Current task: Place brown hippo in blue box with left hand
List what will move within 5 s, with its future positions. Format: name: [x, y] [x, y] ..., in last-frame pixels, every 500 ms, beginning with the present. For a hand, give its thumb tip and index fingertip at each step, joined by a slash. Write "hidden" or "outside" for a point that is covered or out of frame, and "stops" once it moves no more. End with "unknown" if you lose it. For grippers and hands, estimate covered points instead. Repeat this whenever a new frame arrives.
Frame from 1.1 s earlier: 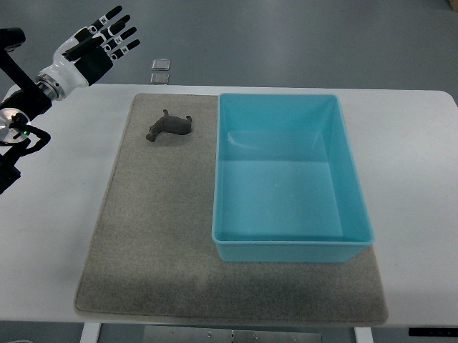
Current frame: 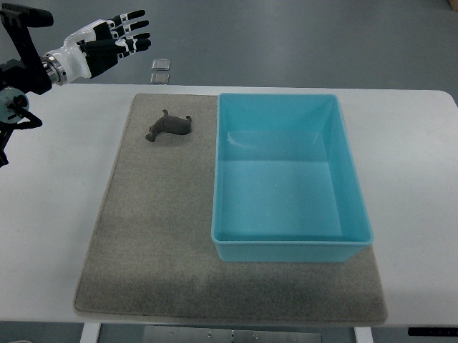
brown toy hippo: [170, 126] [170, 126] [170, 126] [170, 126] [170, 126] [171, 126] [173, 121] [171, 94] [198, 85] [242, 116] [265, 146]
black and white robot hand: [150, 44]/[145, 12] [171, 89]/[177, 44] [172, 114]/[185, 65] [164, 133]/[183, 86] [170, 140]/[187, 108] [175, 133]/[185, 118] [177, 128]/[187, 113] [175, 101]/[186, 86] [200, 94]/[216, 78] [241, 126]/[262, 111] [259, 144]/[277, 127]

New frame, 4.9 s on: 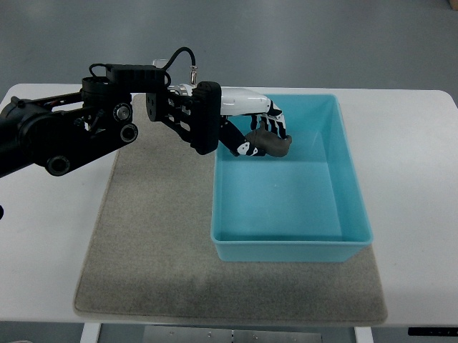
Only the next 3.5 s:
brown toy hippo: [266, 143] [264, 155] [262, 167] [260, 179] stops
black and white robot hand: [264, 152]/[285, 138] [243, 118]/[255, 94] [222, 84]/[226, 51] [200, 51]/[197, 7] [163, 43]/[165, 16] [138, 36]/[145, 19] stops

